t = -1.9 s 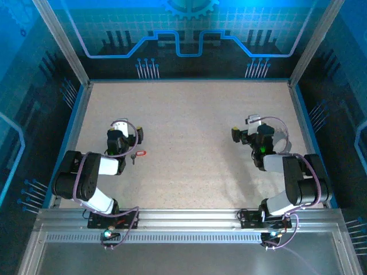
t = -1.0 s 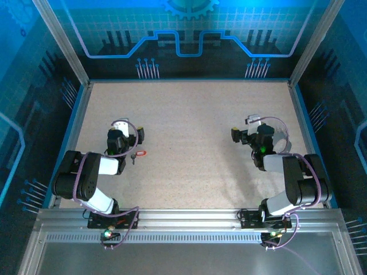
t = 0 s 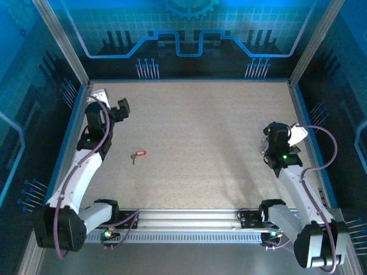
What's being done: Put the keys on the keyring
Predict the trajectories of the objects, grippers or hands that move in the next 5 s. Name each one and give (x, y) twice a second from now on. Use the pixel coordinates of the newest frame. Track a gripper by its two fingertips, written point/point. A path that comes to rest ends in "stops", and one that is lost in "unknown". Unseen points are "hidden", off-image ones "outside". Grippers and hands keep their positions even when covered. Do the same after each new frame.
large metal ring with small keyrings: (276, 143) (275, 144) (255, 145) (231, 145) (216, 148) (212, 150) (211, 151) (207, 157) (206, 167) (206, 170) (206, 170)
robot's left gripper: (98, 106)/(121, 100) (112, 116)/(133, 112) (116, 116)/(136, 112) (118, 117)/(137, 112) (118, 117)/(138, 113) (119, 117)/(139, 113) (121, 117)/(141, 114) (122, 118)/(141, 114) stops
robot's right gripper: (277, 127)/(291, 144) (259, 129)/(275, 141) (250, 130)/(266, 141) (213, 136)/(231, 140) (190, 160)/(207, 157) (209, 157)/(224, 157) (188, 142)/(202, 143) (179, 159)/(191, 157) (189, 179)/(200, 176) (200, 178)/(208, 175) (213, 177)/(219, 176)

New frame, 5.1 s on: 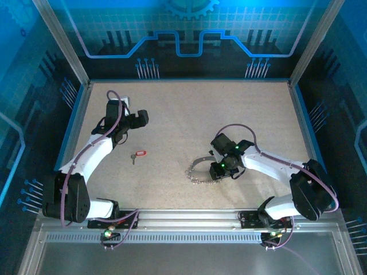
robot's left gripper: (124, 118)/(144, 115) (125, 118)/(144, 115) (125, 118)/(144, 115) (125, 117)/(144, 114) (125, 117)/(144, 114) (125, 117)/(144, 114) (125, 117)/(144, 114) (125, 117)/(144, 114) (125, 118)/(144, 115) (126, 118)/(145, 115) (135, 113)/(151, 112)

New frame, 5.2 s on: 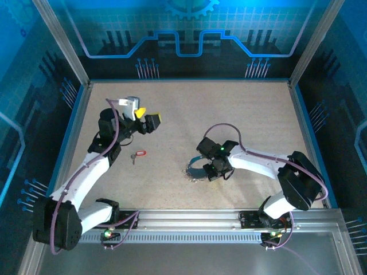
robot's left gripper: (146, 109)/(160, 114) (184, 127)/(190, 142) (197, 145)/(196, 157) (203, 160)/(202, 165) (201, 162)/(201, 165) (201, 161)/(201, 166) (203, 163)/(202, 166) (202, 163)/(202, 163) stops
robot's right gripper: (214, 174)/(214, 174) (210, 166)/(210, 165) (208, 162)/(208, 162) (203, 161)/(203, 161) (202, 165)/(202, 164) (203, 165)/(203, 165) (204, 166)/(204, 165) (203, 165)/(204, 158) (204, 165)/(206, 158) (205, 164)/(206, 158) (205, 163)/(205, 161)

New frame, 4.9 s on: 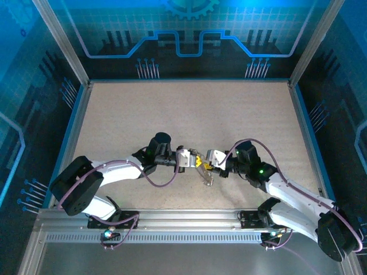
large metal ring with small keyrings: (202, 168) (202, 167) (202, 166) (202, 165) (202, 165) (201, 165) (200, 165) (200, 165) (200, 163) (201, 162) (202, 160)
robot's left gripper: (201, 162)/(201, 163) (200, 161)/(200, 166) (199, 161)/(198, 166) (198, 160)/(198, 164) (202, 159)/(201, 164) (203, 159)/(203, 163) (204, 159)/(204, 159) (201, 156)/(201, 157) (201, 157)/(201, 157) (201, 154)/(201, 154) (202, 151)/(202, 152)
robot's right gripper: (205, 164)/(206, 159) (205, 162)/(205, 162) (204, 163)/(204, 162) (206, 160)/(206, 160) (206, 161)/(206, 161) (205, 161)/(206, 161) (207, 161)/(208, 157) (207, 161)/(209, 155) (210, 156)/(213, 151) (205, 152)/(207, 152) (206, 155)/(208, 156)

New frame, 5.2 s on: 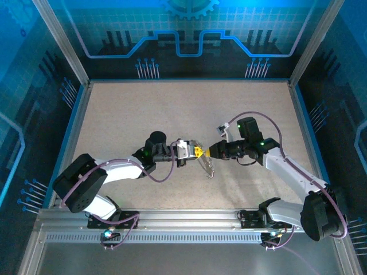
large metal ring with small keyrings: (202, 159) (204, 155) (202, 148) (202, 149) (202, 153) (202, 157) (202, 160) (201, 162) stops
robot's left gripper: (202, 152)/(202, 153) (202, 148)/(202, 149) (203, 144)/(203, 145) (202, 141)/(202, 142) (201, 145)/(201, 146) (201, 152)/(201, 152) (201, 154)/(201, 154) (201, 155)/(201, 155) (202, 156)/(202, 156) stops
robot's right gripper: (206, 154)/(207, 154) (208, 150)/(208, 150) (210, 146)/(210, 146) (211, 147)/(214, 144) (209, 150)/(211, 147) (206, 154)/(207, 151) (207, 154)/(208, 152) (208, 157)/(209, 157) (206, 162)/(207, 157) stops

